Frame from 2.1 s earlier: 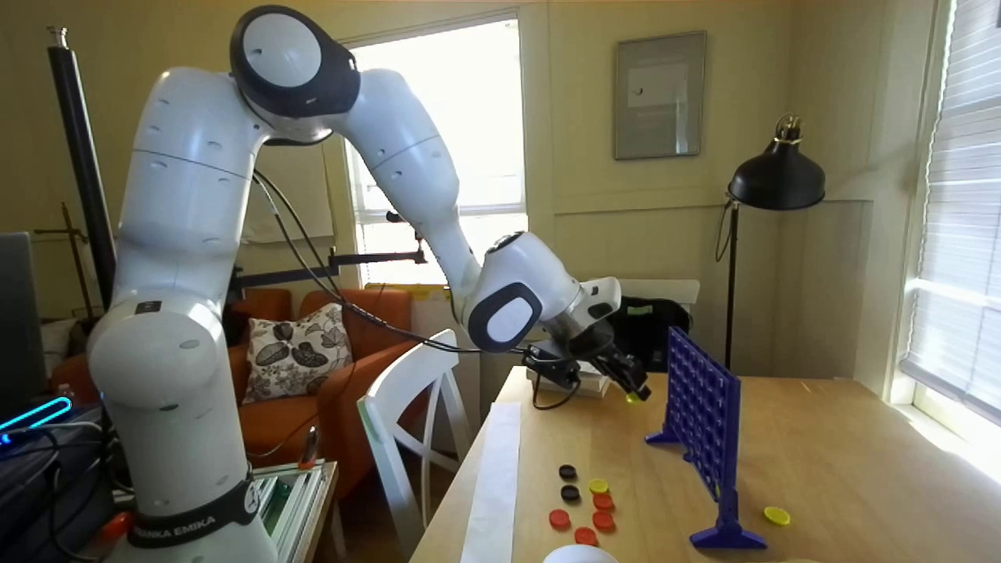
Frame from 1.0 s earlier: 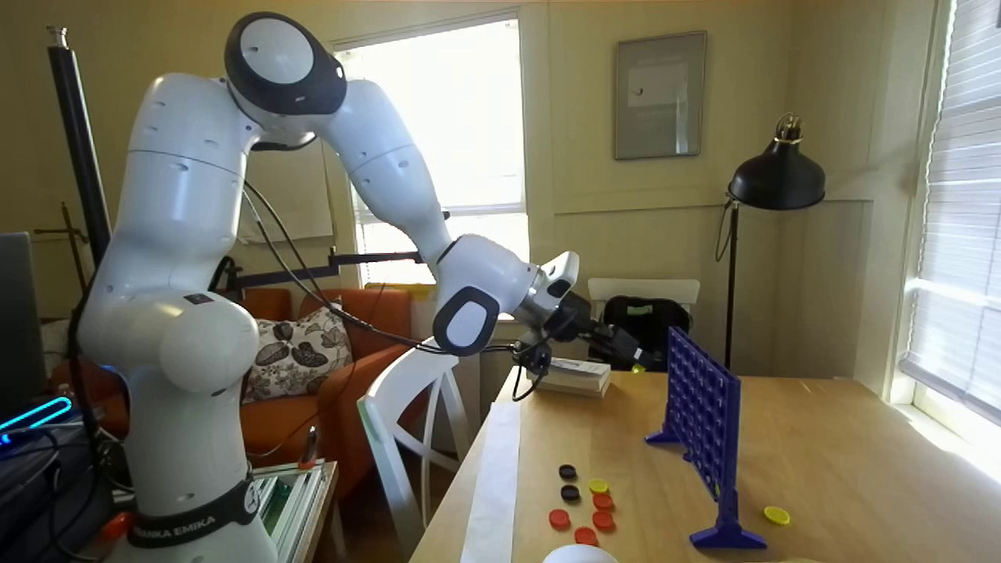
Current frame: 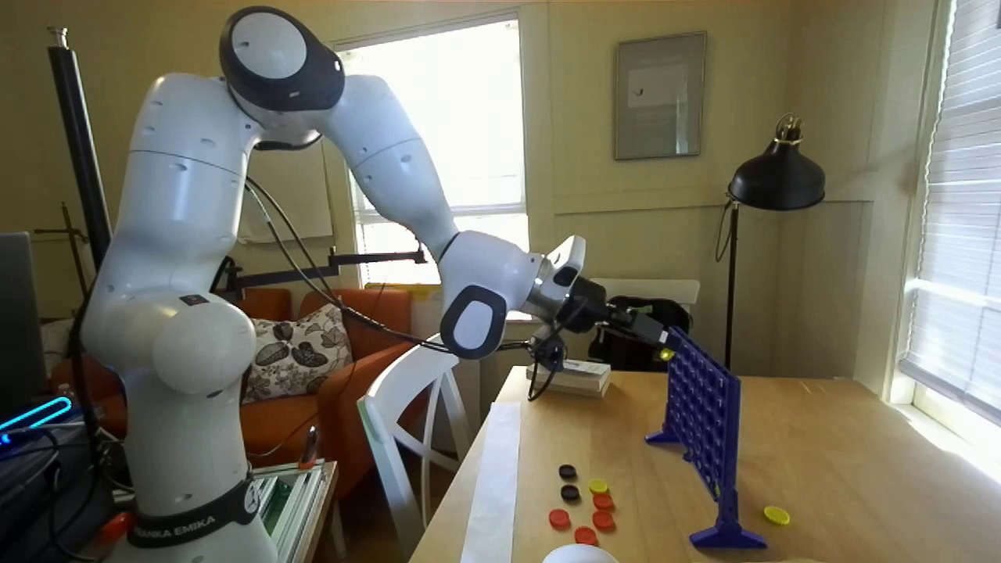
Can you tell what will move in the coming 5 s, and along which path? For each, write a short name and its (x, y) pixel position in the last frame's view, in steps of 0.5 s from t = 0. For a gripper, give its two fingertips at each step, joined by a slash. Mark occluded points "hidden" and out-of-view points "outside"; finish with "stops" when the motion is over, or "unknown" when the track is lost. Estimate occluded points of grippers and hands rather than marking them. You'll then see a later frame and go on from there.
yellow game disc: (666, 353) (675, 349) (683, 344) (689, 349) (698, 347) (704, 349) (710, 350) (715, 352) (718, 355) stops
gripper: (677, 343)/(666, 342) (690, 332)/(677, 330) (693, 335)/(680, 332) (698, 338)/(685, 335) (707, 338)/(694, 335) (713, 339)/(699, 337) (720, 340)/(706, 337) (725, 341)/(711, 339) (728, 345)/(713, 342) stops

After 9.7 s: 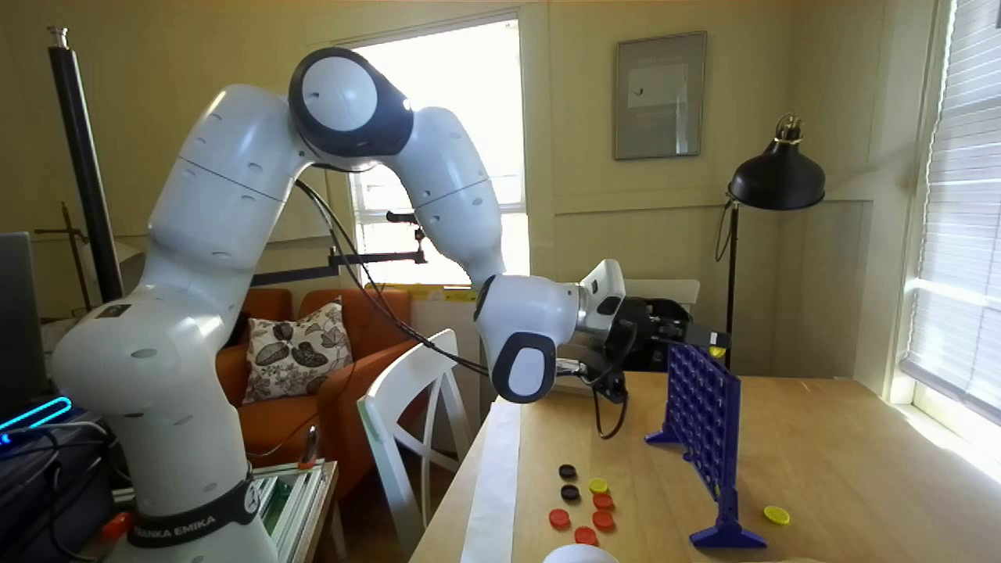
yellow game disc: (716, 350) (716, 354) (716, 358) (718, 359) (719, 361) (721, 362) (731, 373) (796, 428) (897, 497) (898, 501) (899, 505)
gripper: (725, 339)/(711, 337) (726, 342)/(712, 340) (726, 347)/(712, 345) (727, 349)/(713, 347) (728, 350)/(714, 347) (729, 353)/(715, 350) (731, 352)/(717, 349) (735, 354)/(705, 348) (734, 353)/(697, 346) (726, 339)/(690, 333) (708, 320)/(675, 316)

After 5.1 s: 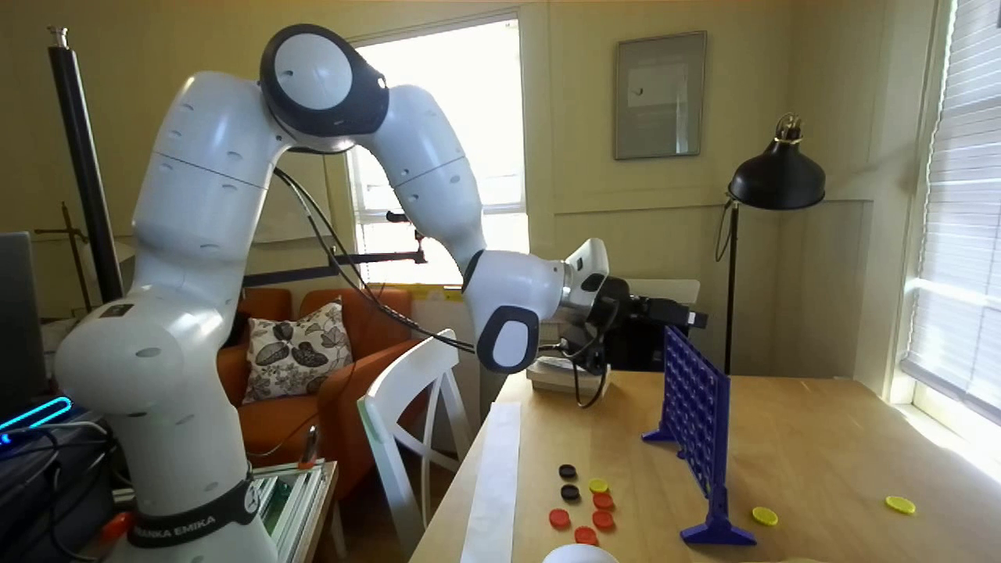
gripper: (703, 320)/(670, 316) (660, 329)/(628, 320) (613, 369)/(581, 353) (597, 434)/(566, 408) (597, 460)/(566, 430) (609, 464)/(575, 435) (623, 468)/(588, 439) (623, 471)/(588, 443) (623, 477)/(587, 452) (618, 482)/(583, 457) (615, 486)/(585, 464)

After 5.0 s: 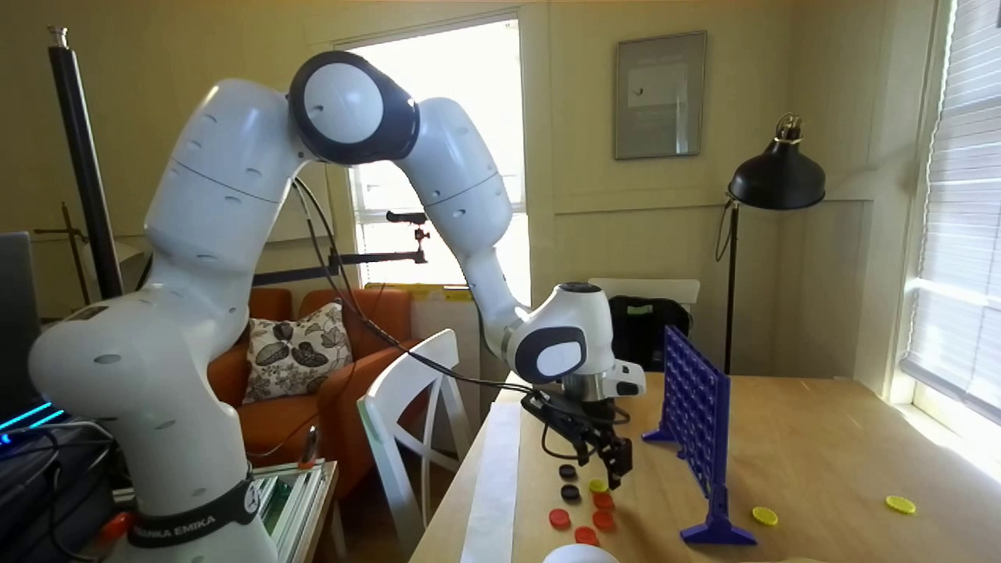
yellow game disc: (599, 486) (596, 483) (593, 482) (593, 482) (593, 482) (595, 482) (603, 475) (625, 441) (651, 405) (658, 385) (655, 369)
gripper: (615, 486)/(585, 464) (606, 484)/(595, 475) (604, 480)/(600, 478) (613, 485)/(591, 469) (616, 488)/(581, 462) (609, 488)/(589, 473) (608, 483)/(595, 474) (639, 444)/(625, 437) (660, 401)/(645, 397) (670, 378)/(655, 378) (665, 362)/(652, 363)

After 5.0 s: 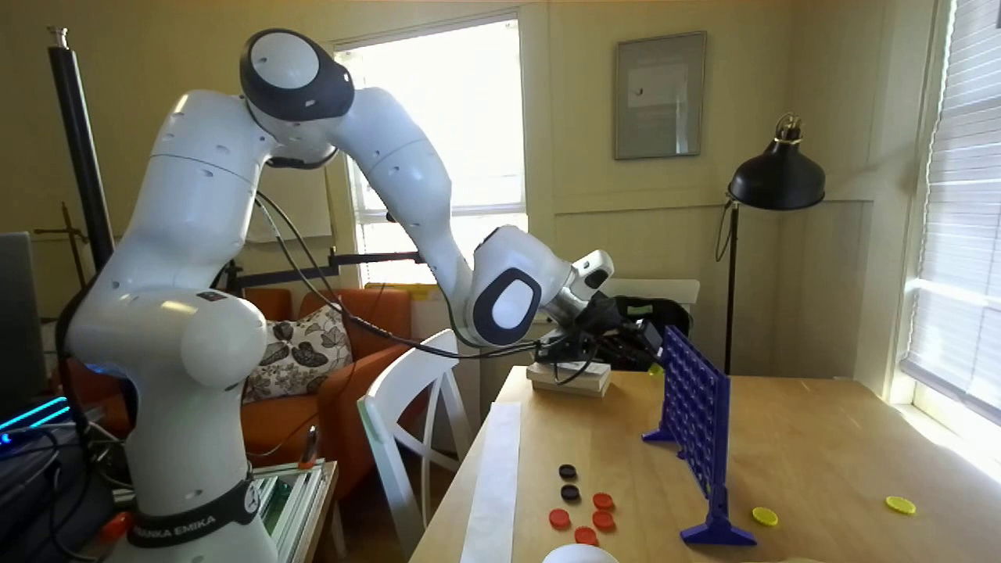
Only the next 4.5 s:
yellow game disc: (655, 369) (660, 357) (668, 352) (675, 351) (685, 350) (693, 345) (697, 345) (700, 348) (704, 352) (706, 355)
gripper: (665, 362)/(652, 363) (668, 348)/(655, 349) (676, 340)/(665, 341) (682, 339)/(671, 338) (695, 340)/(684, 337) (702, 334)/(690, 331) (705, 334)/(692, 331) (709, 337)/(696, 334) (713, 342)/(699, 338) (714, 343)/(700, 339)

